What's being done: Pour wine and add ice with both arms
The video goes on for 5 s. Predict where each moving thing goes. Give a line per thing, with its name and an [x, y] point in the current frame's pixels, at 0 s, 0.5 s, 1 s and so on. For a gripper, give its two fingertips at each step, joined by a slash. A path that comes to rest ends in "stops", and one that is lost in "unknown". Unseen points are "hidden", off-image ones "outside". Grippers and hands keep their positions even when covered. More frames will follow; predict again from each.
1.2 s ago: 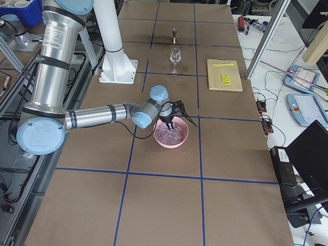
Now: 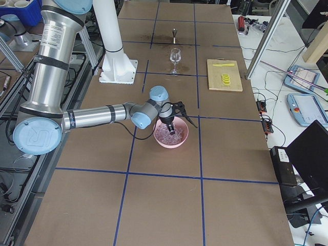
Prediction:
clear ice cube: [168, 139] [168, 139] [168, 139] [168, 139] [168, 139] [169, 135] [171, 129] [173, 120] [176, 92] [179, 64] [177, 50]
robot's right gripper: [171, 128]/[173, 134] [167, 131]/[170, 137] [164, 133]/[168, 137] [164, 134]/[167, 139] [163, 136]/[167, 141] [164, 137]/[166, 139] [164, 132]/[166, 134] [171, 119]/[172, 121] [185, 91]/[187, 94] [183, 60]/[184, 62] [174, 46]/[175, 48]

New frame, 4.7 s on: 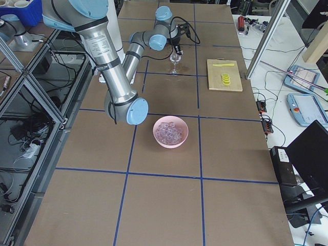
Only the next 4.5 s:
clear ice cube: [180, 54] [175, 47] [174, 48] [175, 50] [175, 52] [175, 56] [175, 60] stops
robot's right gripper: [179, 53]/[180, 55] [173, 45]/[174, 47] [174, 47]/[174, 49] [174, 49]/[174, 51] [173, 48]/[174, 52] [174, 46]/[176, 53] [186, 54]/[190, 62] [197, 81]/[205, 90] [189, 117]/[198, 129] [178, 153]/[184, 168]

